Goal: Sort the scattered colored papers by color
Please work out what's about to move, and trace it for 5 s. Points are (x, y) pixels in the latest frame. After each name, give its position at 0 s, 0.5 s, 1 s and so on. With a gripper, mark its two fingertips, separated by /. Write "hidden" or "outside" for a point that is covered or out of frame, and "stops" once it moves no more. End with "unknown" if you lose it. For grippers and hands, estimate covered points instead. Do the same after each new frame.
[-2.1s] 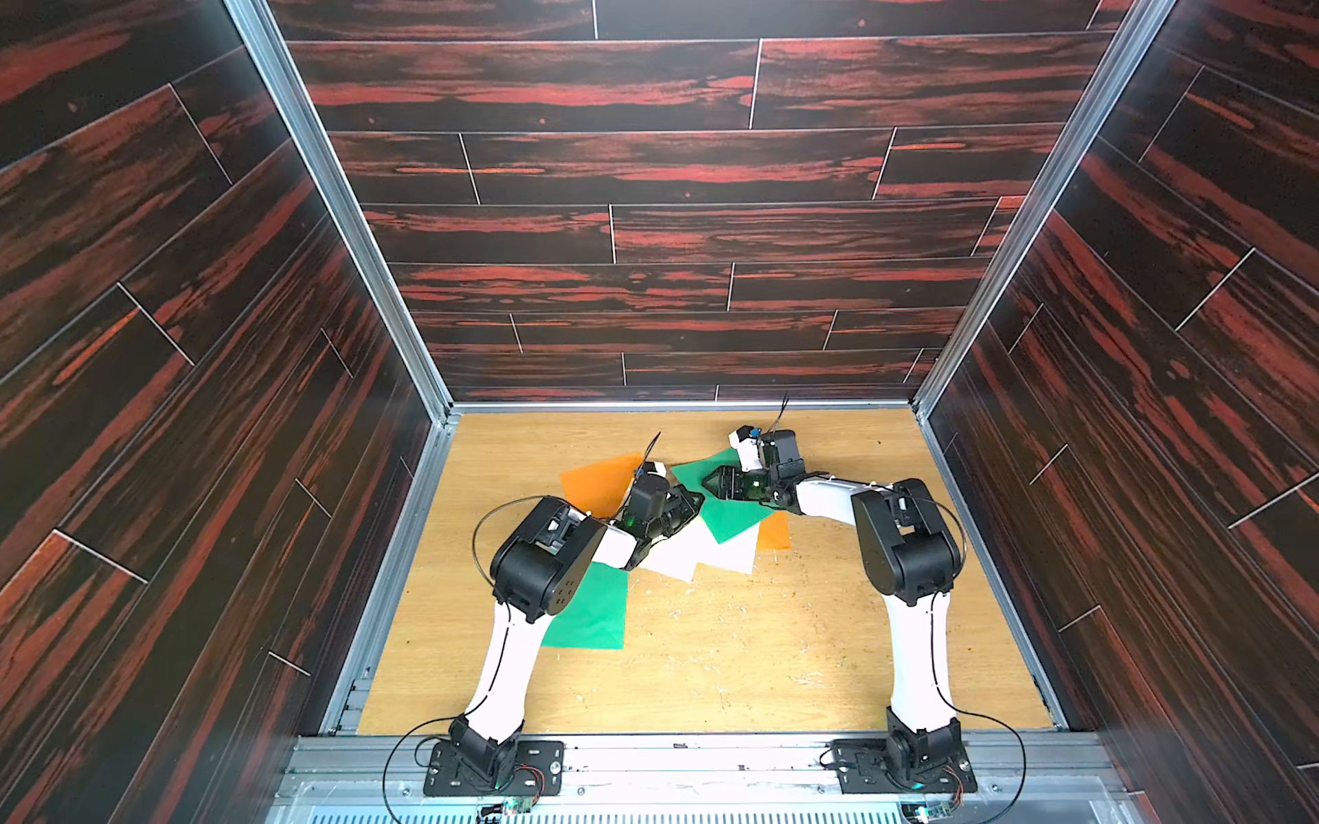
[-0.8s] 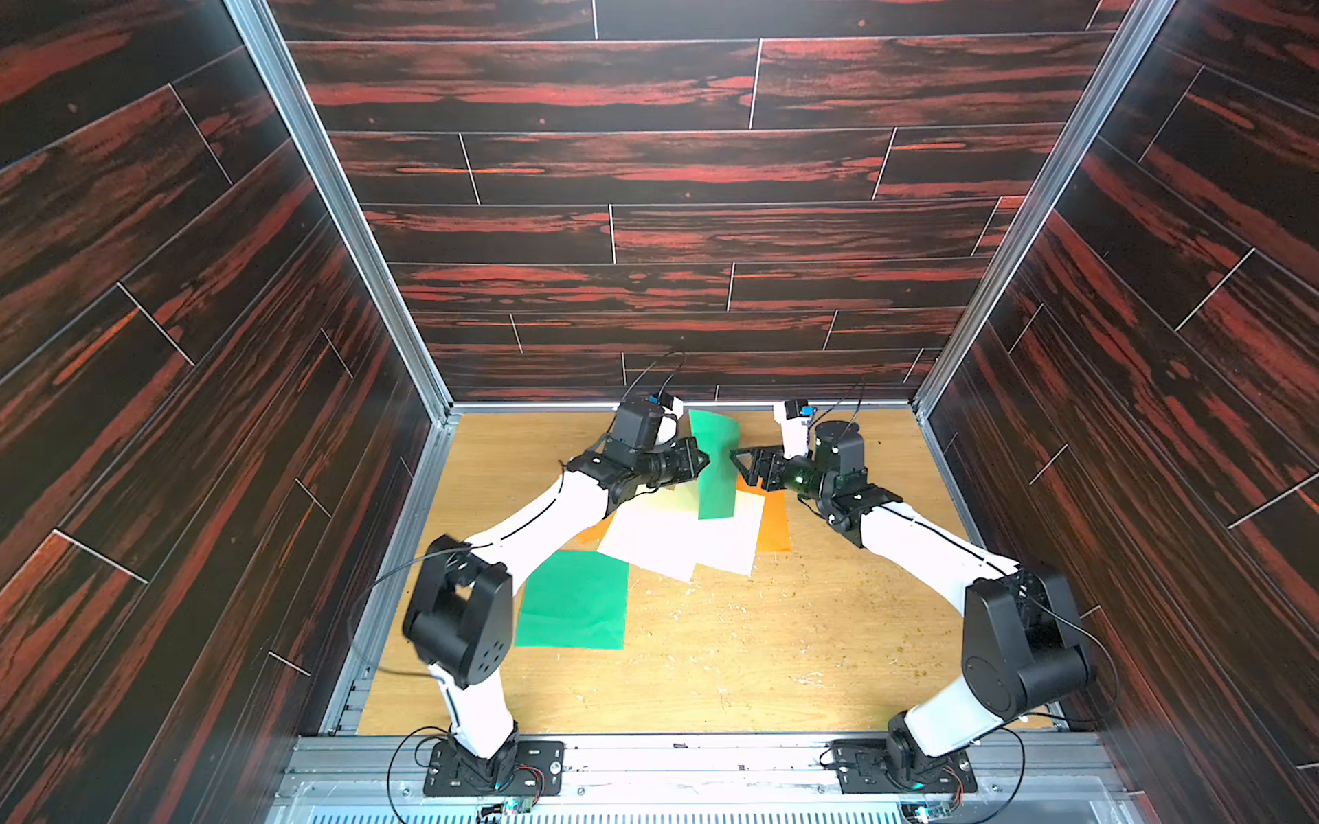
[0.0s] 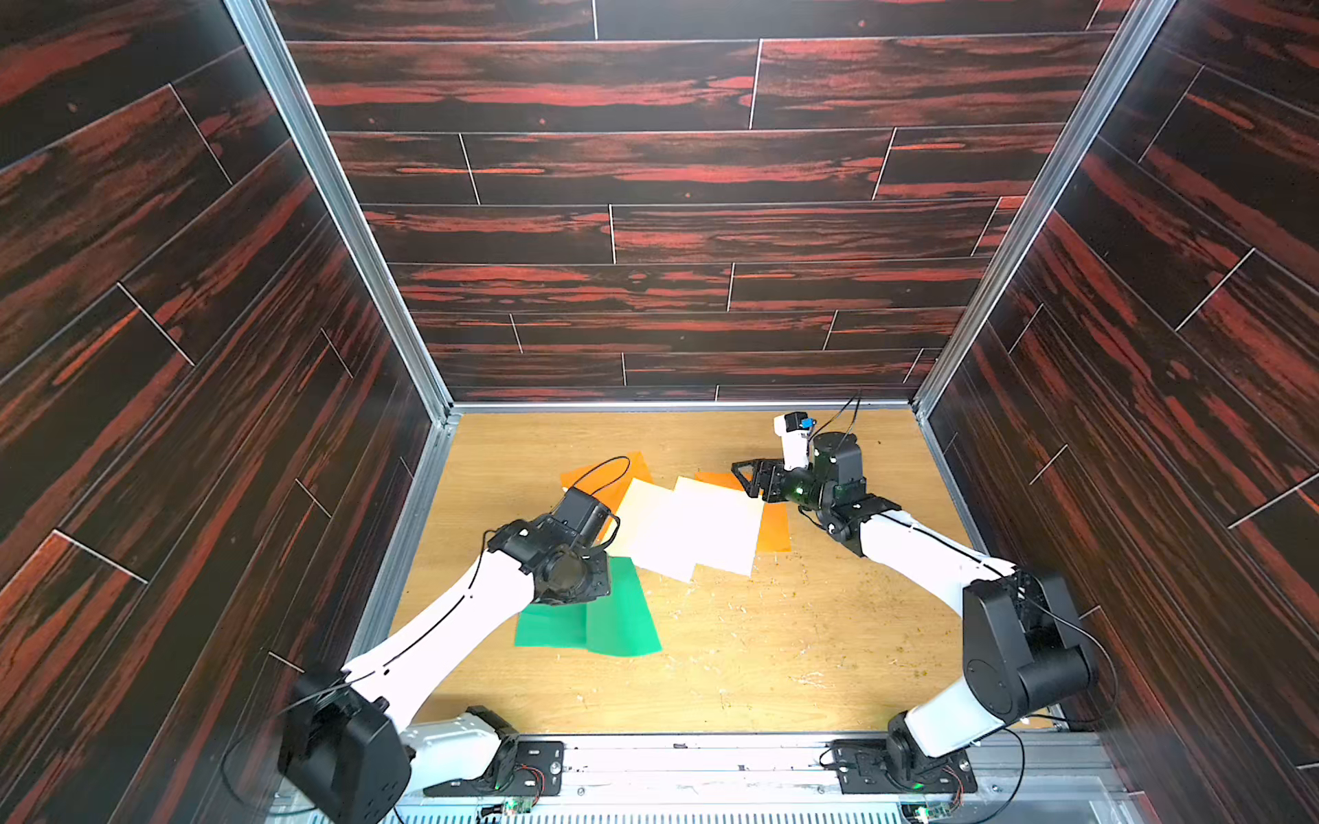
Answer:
green paper sheet: (620, 608) (598, 616) (590, 610) (587, 608) (585, 604) (582, 602) stops
robot's left gripper: (593, 587)/(594, 587) (564, 601)/(565, 601) (559, 587)/(560, 587) (554, 589)/(555, 589) (548, 590)/(549, 590) (538, 592)/(553, 589) (524, 592)/(543, 589) (521, 577)/(539, 572) (509, 576)/(526, 567) (499, 582)/(516, 572) (495, 577)/(511, 566)
robot's right gripper: (732, 466)/(760, 465) (730, 469)/(757, 468) (727, 475)/(754, 473) (722, 483)/(749, 482) (717, 486)/(744, 484) (714, 490)/(741, 487) (711, 491)/(738, 488) (670, 531)/(694, 520) (632, 622)/(656, 602) (622, 645)/(647, 623) (603, 655)/(627, 631)

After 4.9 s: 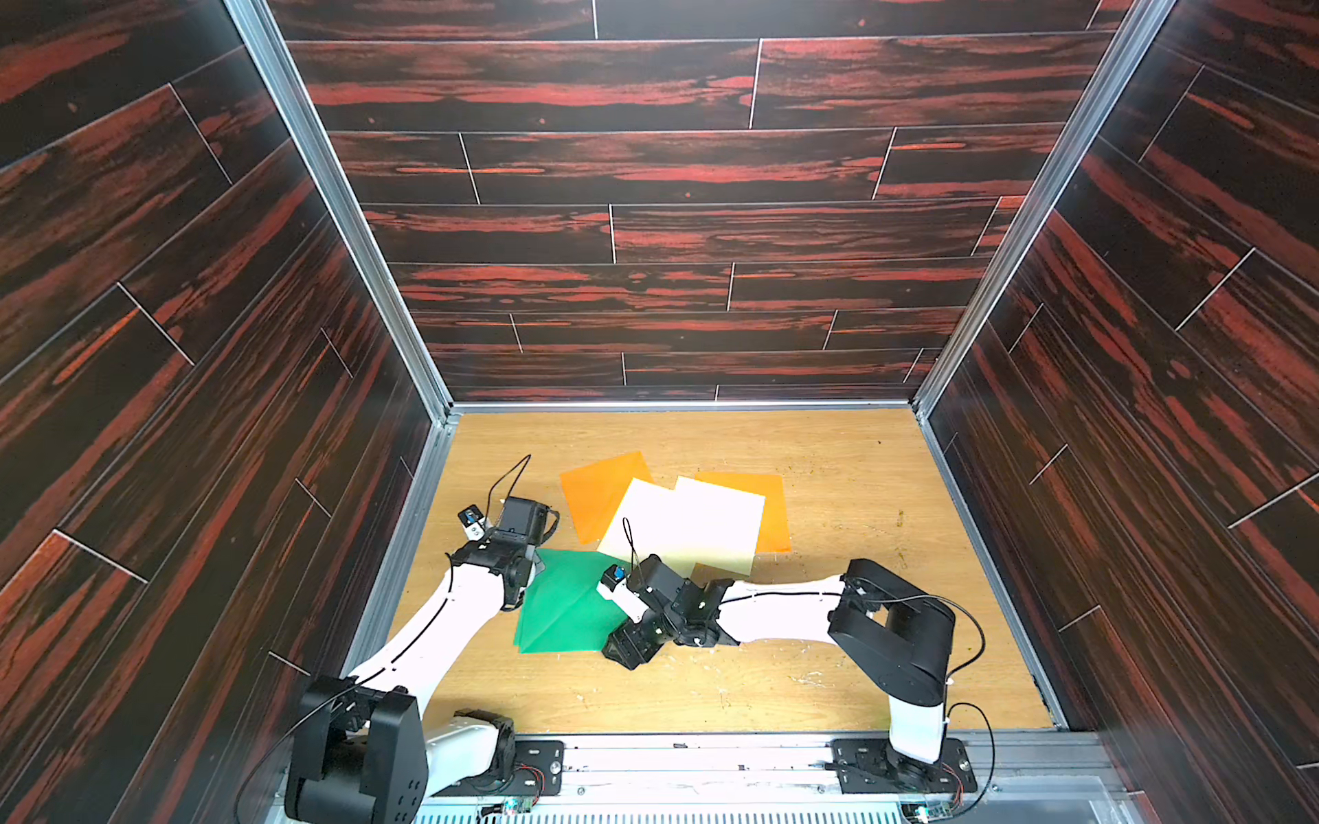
robot's left gripper: (495, 576)/(511, 565) (496, 578)/(512, 567) (529, 552)/(553, 535) (611, 516)/(632, 502) (644, 505)/(663, 490) (655, 491)/(674, 477) (661, 500)/(682, 490) (667, 509)/(687, 501) (677, 512)/(695, 503) stops
robot's right gripper: (605, 654)/(629, 630) (597, 659)/(621, 634) (613, 567)/(648, 543) (696, 482)/(729, 478) (720, 511)/(749, 510) (719, 520)/(747, 520) stops

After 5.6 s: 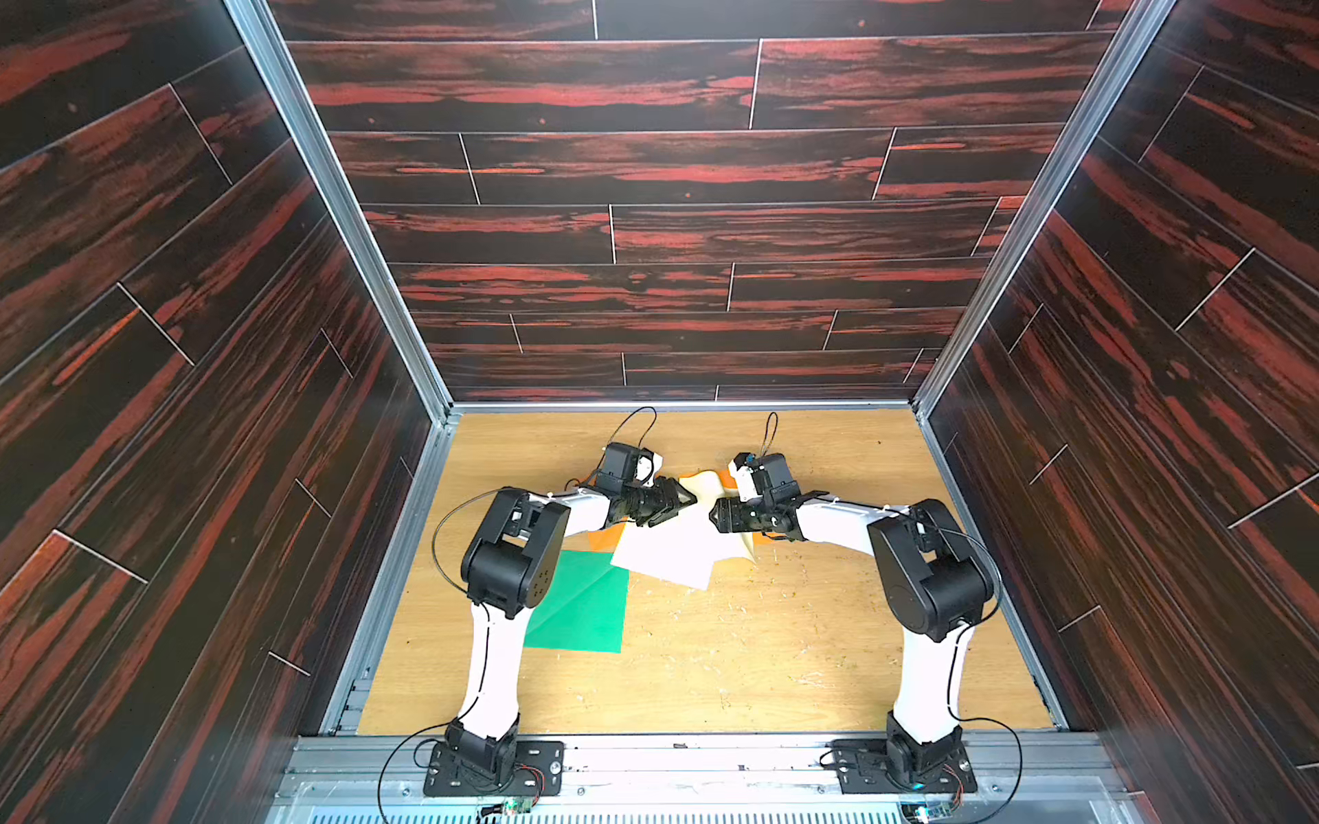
cream paper sheet: (713, 517) (713, 517) (713, 517) (711, 516) (709, 515) (708, 514) (707, 512) (712, 512) (730, 510) (742, 544) (760, 580)
robot's left gripper: (682, 511)/(697, 501) (679, 515)/(694, 505) (684, 515)/(696, 507) (681, 516)/(695, 507) (682, 517)/(691, 512) (682, 515)/(694, 508) (689, 509)/(689, 509) (686, 512)/(686, 511) (698, 488)/(698, 488) (715, 532)/(716, 532) (739, 597)/(739, 597)
robot's right gripper: (710, 517)/(738, 515) (710, 517)/(738, 515) (709, 517)/(736, 515) (707, 517)/(735, 514) (706, 517)/(734, 514) (705, 517)/(731, 515) (700, 520)/(725, 518) (712, 516)/(743, 513) (724, 478)/(760, 474) (725, 480)/(762, 475) (712, 491)/(748, 485)

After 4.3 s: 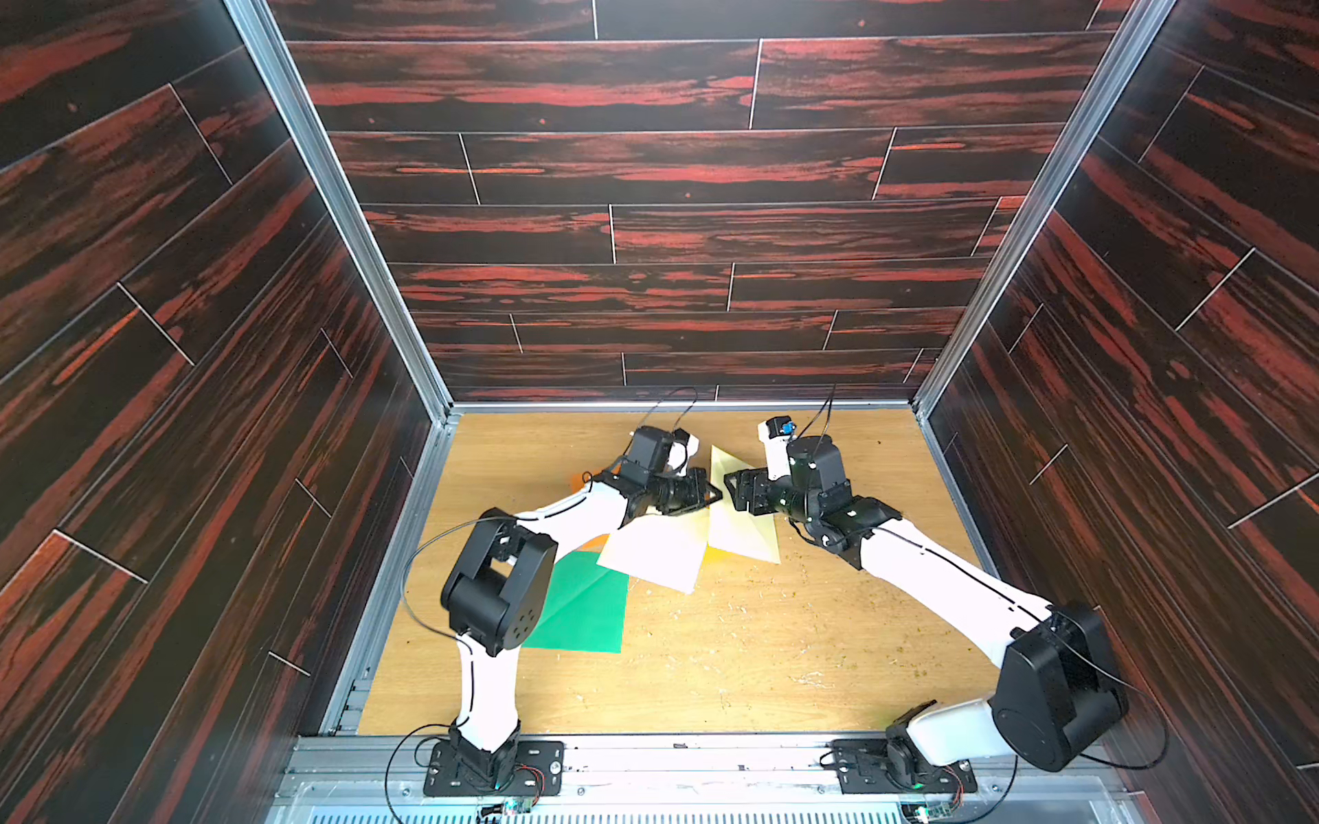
cream paper sheet: (742, 507) (752, 569) (773, 597) (793, 611) (815, 607) (838, 590) (837, 587) (820, 602) (781, 589) stops
robot's left gripper: (720, 496)/(720, 496) (725, 589)/(725, 589) (734, 604)/(734, 604) (757, 603)/(757, 603) (775, 601)/(775, 601) (797, 584)/(797, 584) (800, 583)/(801, 583) (785, 589)/(785, 589) (750, 576)/(750, 576) stops
robot's right gripper: (725, 478)/(762, 473) (716, 488)/(752, 482) (711, 495)/(747, 488) (708, 500)/(744, 493) (707, 501)/(743, 494) (723, 481)/(767, 474) (733, 481)/(780, 475) (729, 481)/(774, 476) (727, 498)/(771, 490) (719, 498)/(761, 487) (724, 494)/(765, 480)

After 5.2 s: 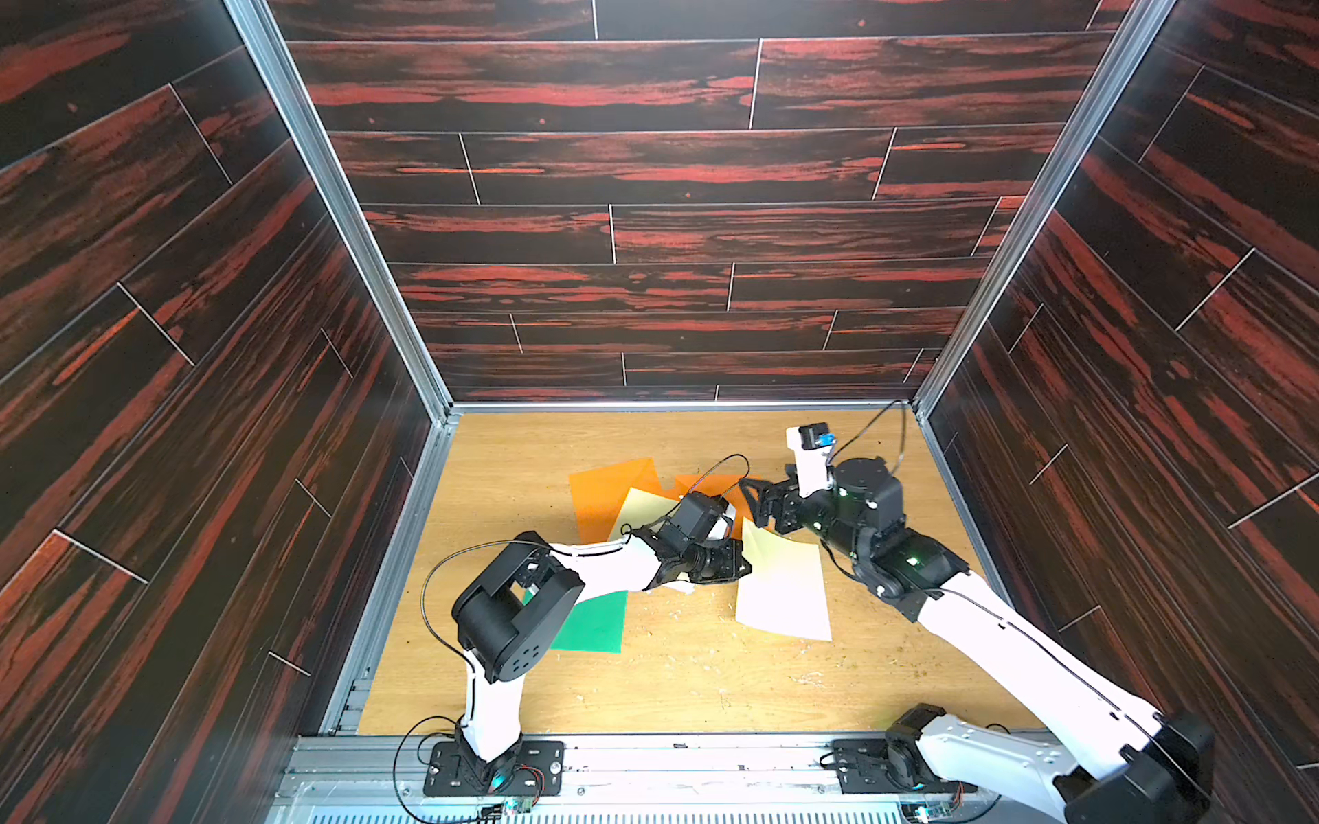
cream paper sheet: (783, 583) (769, 622) (761, 630) (737, 634) (718, 641) stops
robot's left gripper: (751, 571)/(751, 571) (730, 613)/(730, 613) (719, 624)/(719, 624) (693, 635)/(693, 635) (672, 640)/(672, 640) (660, 638)/(672, 637) (635, 597)/(648, 594) (597, 519)/(610, 512) (613, 505)/(624, 499) stops
robot's right gripper: (740, 482)/(784, 469) (750, 467)/(799, 462) (743, 482)/(790, 478) (740, 485)/(787, 481) (736, 486)/(783, 482) (733, 494)/(778, 489) (717, 509)/(752, 504) (680, 531)/(706, 526) (669, 551)/(694, 546) (664, 553)/(690, 548) (653, 534)/(680, 528)

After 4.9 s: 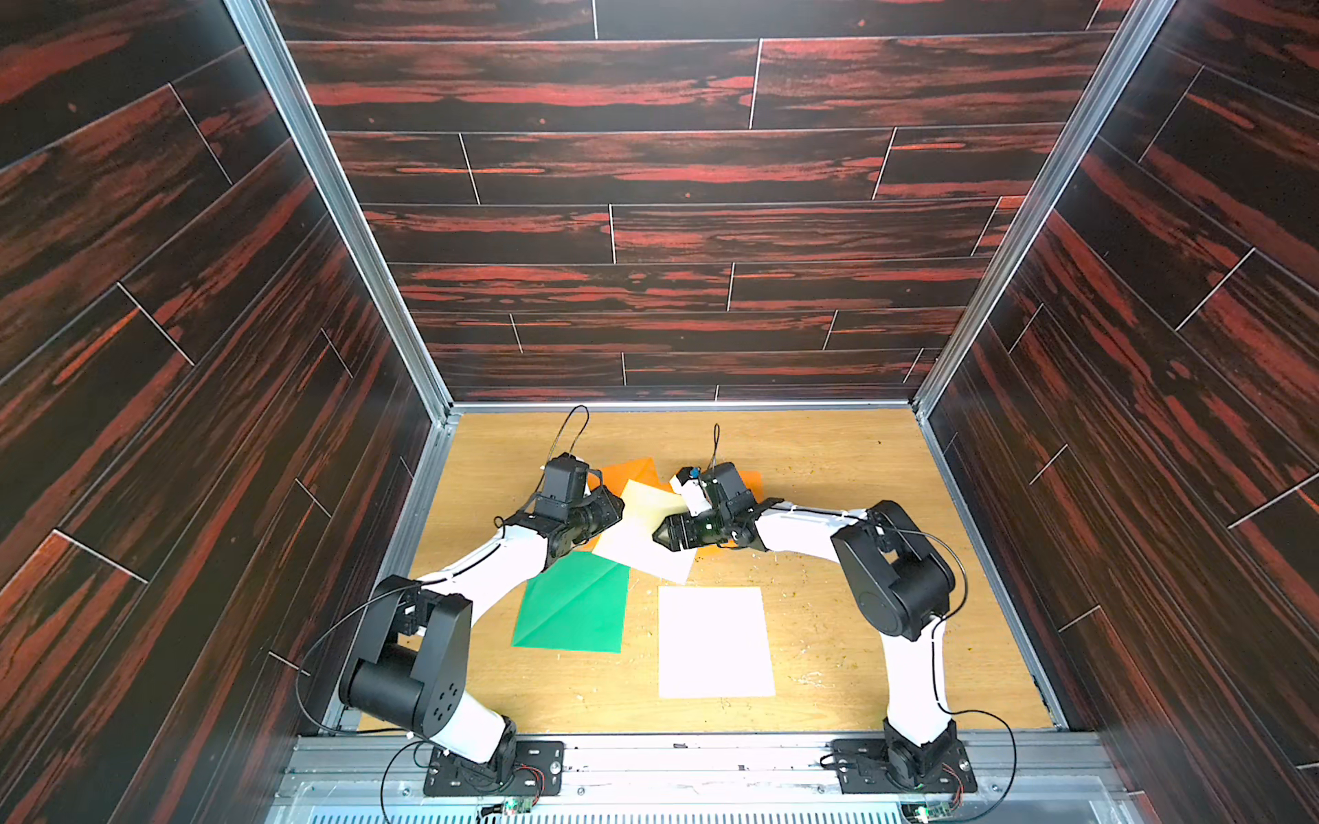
cream paper sheet: (651, 531) (658, 513) (659, 507) (659, 507) (661, 507) (663, 507) (670, 502) (662, 504) stops
robot's left gripper: (611, 511)/(623, 504) (608, 516)/(620, 508) (610, 487)/(621, 480) (608, 498)/(618, 492) (609, 505)/(620, 500) (620, 506)/(631, 500) (633, 505)/(641, 498) (638, 487)/(645, 480) (608, 495)/(617, 488) (593, 515)/(605, 509) (600, 521)/(611, 515)
robot's right gripper: (654, 537)/(681, 532) (658, 515)/(685, 511) stops

